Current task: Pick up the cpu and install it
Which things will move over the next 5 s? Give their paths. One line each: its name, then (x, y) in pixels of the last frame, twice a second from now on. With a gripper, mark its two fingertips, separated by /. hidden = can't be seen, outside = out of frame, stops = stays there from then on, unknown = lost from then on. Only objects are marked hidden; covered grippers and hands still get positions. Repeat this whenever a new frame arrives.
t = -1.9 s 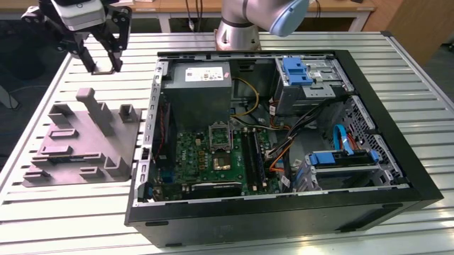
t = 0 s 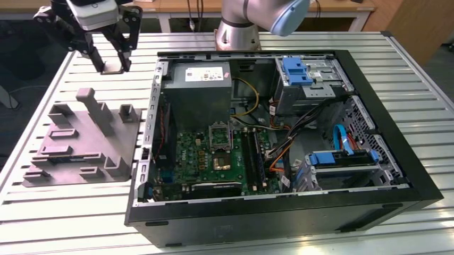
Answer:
square silver CPU chip: (111, 68) (114, 68) (116, 68) (118, 67) (121, 67) (124, 67) (126, 67) (128, 67) (130, 67) (132, 67) (135, 67)
gripper: (128, 72)/(105, 73) (130, 71)/(108, 72) (132, 71)/(110, 72) (134, 71)/(112, 72) (137, 71)/(114, 72) (139, 71)/(116, 72) (141, 71)/(119, 72) (143, 71)/(121, 72) (145, 71)/(123, 72) (148, 71)/(126, 72) (150, 71)/(128, 72)

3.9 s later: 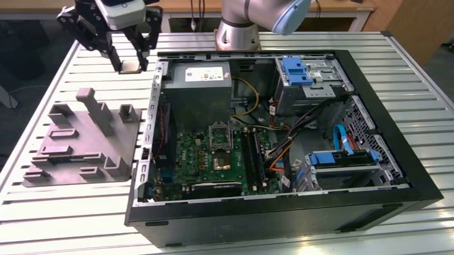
square silver CPU chip: (130, 67) (132, 67) (135, 67) (138, 67) (141, 67) (145, 67) (149, 67) (153, 66) (157, 66) (160, 66) (164, 66)
gripper: (145, 71)/(123, 72) (147, 71)/(125, 72) (150, 71)/(127, 72) (152, 70)/(130, 71) (155, 70)/(133, 71) (158, 70)/(136, 71) (163, 70)/(141, 71) (168, 70)/(146, 71) (172, 70)/(150, 71) (174, 69)/(153, 70) (177, 69)/(155, 70)

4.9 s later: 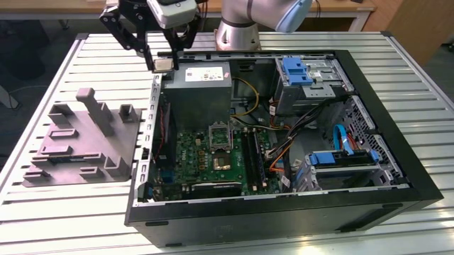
square silver CPU chip: (163, 66) (166, 66) (168, 65) (171, 65) (173, 65) (177, 65) (182, 65) (190, 65) (202, 65) (214, 64) (217, 64)
gripper: (177, 69)/(155, 70) (179, 69)/(157, 70) (181, 69)/(159, 70) (184, 69)/(162, 70) (186, 69)/(164, 70) (189, 69)/(168, 70) (195, 69)/(173, 70) (201, 68)/(180, 69) (214, 68)/(192, 69) (227, 67)/(205, 68) (238, 67)/(217, 68)

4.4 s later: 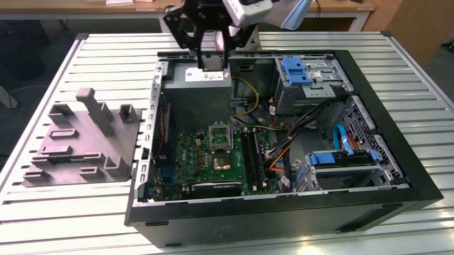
square silver CPU chip: (213, 64) (216, 64) (220, 64) (223, 64) (227, 64) (229, 67) (229, 71) (229, 77) (229, 82) (229, 87) (229, 93)
gripper: (224, 67)/(203, 68) (236, 67)/(215, 68) (240, 67)/(219, 68) (240, 67)/(219, 68) (240, 67)/(219, 68) (240, 68)/(219, 69) (241, 73)/(220, 74) (241, 80)/(220, 81) (241, 85)/(220, 86) (241, 90)/(220, 92) (240, 93)/(219, 94)

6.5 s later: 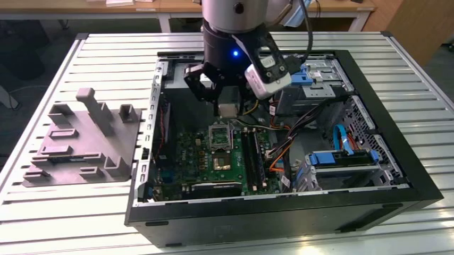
square silver CPU chip: (228, 111) (228, 115) (228, 121) (228, 125) (227, 129) (227, 132) (227, 134) (227, 137) (227, 141) (226, 144) (226, 147)
gripper: (240, 114)/(219, 115) (240, 118)/(220, 119) (240, 123)/(220, 124) (239, 128)/(220, 129) (239, 131)/(220, 132) (239, 134)/(220, 135) (239, 136)/(220, 137) (238, 139)/(220, 140) (238, 143)/(220, 145) (238, 147)/(220, 148) (238, 149)/(220, 151)

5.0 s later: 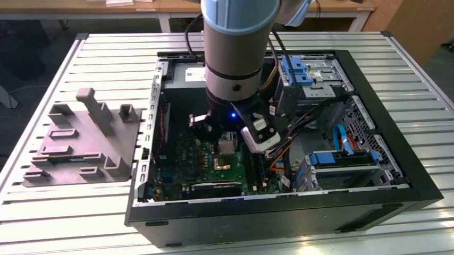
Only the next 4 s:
square silver CPU chip: (226, 147) (226, 149) (225, 150) (225, 151) (224, 154) (224, 155) (223, 156) stops
gripper: (238, 149)/(220, 151) (238, 151)/(220, 152) (238, 151)/(220, 152) (236, 153)/(219, 154) (235, 155)/(218, 156) (235, 157)/(218, 158) stops

